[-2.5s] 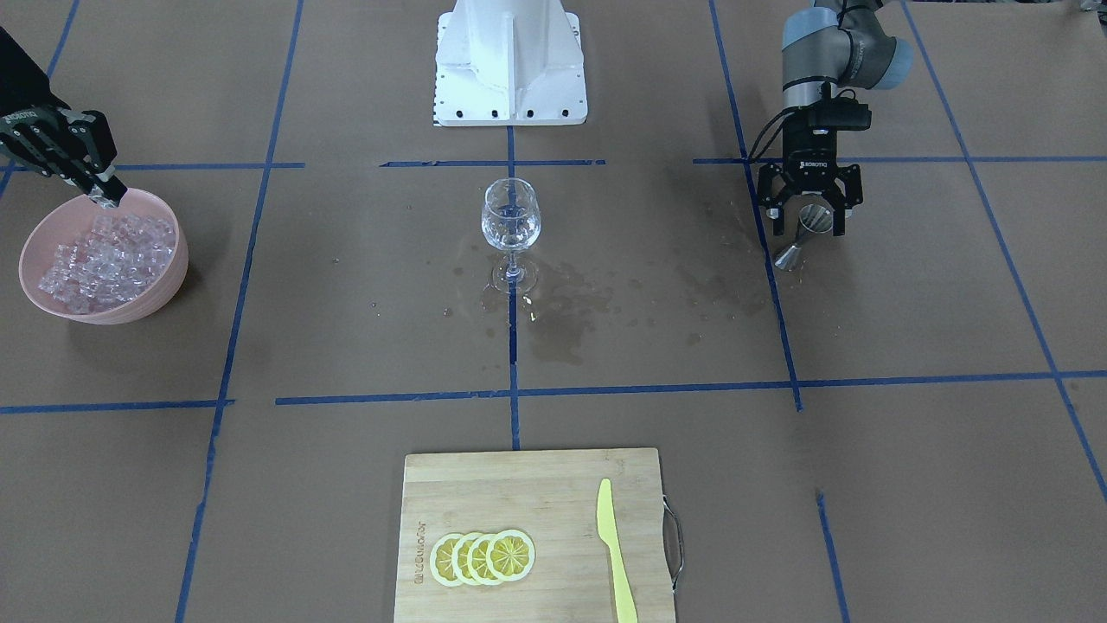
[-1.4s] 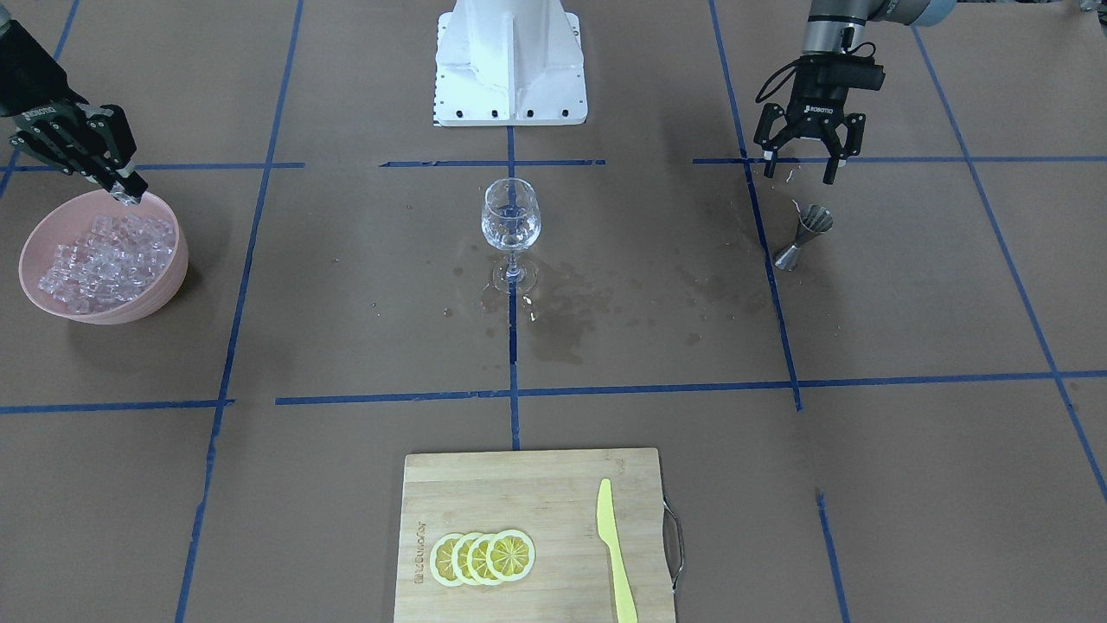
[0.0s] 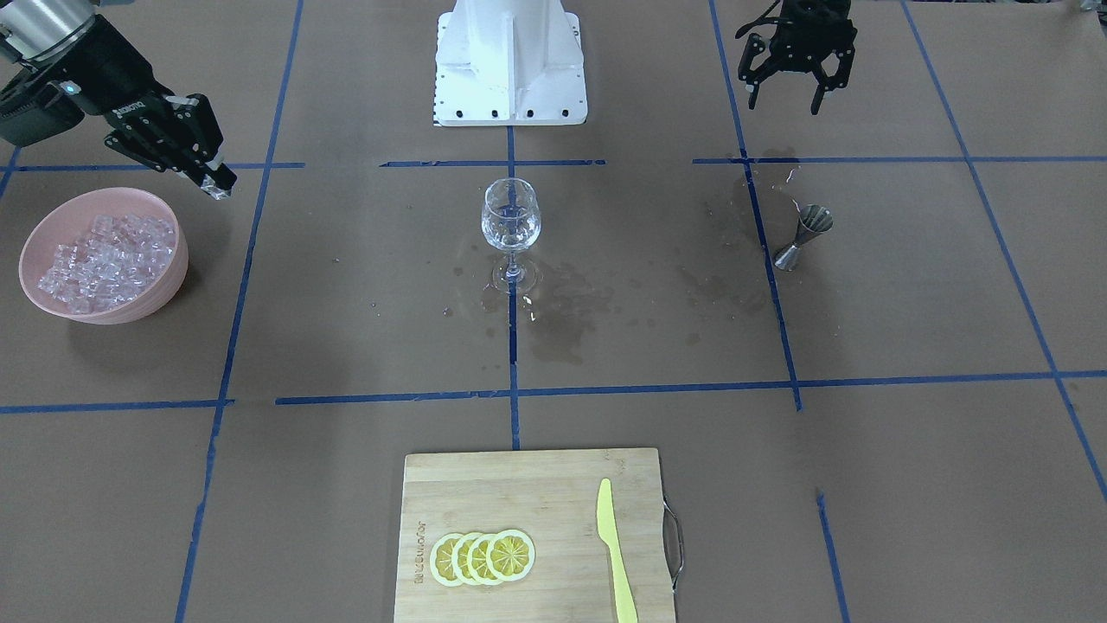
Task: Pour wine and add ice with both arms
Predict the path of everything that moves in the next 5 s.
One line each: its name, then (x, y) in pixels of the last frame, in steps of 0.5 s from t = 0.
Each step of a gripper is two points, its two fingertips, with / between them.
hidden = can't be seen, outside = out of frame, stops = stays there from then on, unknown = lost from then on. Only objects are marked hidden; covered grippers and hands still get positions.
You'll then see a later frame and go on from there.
clear ice cube: (218, 185) (292, 178) (347, 170) (384, 164) (435, 169) (478, 174) (493, 179) (508, 184) (511, 199) (510, 219) (510, 223)
robot's left gripper: (811, 114)/(753, 109) (827, 118)/(768, 110) (862, 131)/(799, 118) (895, 137)/(828, 119) (946, 150)/(870, 131) (1014, 167)/(932, 148) (1072, 178)/(983, 161) (1105, 183)/(1013, 168) outside/(1030, 171) outside/(1055, 175) outside/(1092, 176)
robot's right gripper: (235, 188)/(222, 192) (307, 182)/(293, 186) (363, 172)/(349, 176) (398, 162)/(383, 166) (457, 164)/(441, 169) (500, 176)/(484, 181) (520, 181)/(504, 186) (531, 182)/(511, 187) (545, 174)/(496, 189) (542, 157)/(474, 176) (481, 164)/(408, 179)

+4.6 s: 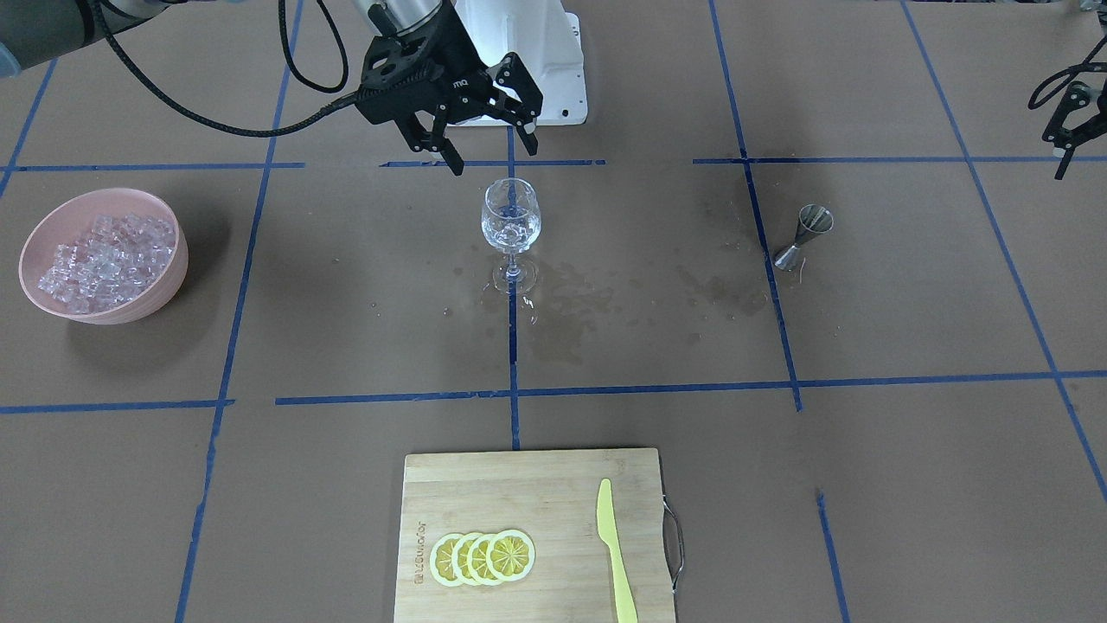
robot's left gripper: outside/(1064, 177) outside/(1098, 179) outside outside outside outside outside outside outside outside outside
robot's right gripper: (535, 153)/(466, 173) (456, 174)/(383, 186) (352, 215)/(271, 224) (220, 266)/(131, 277) (48, 313)/outside outside outside outside outside outside outside

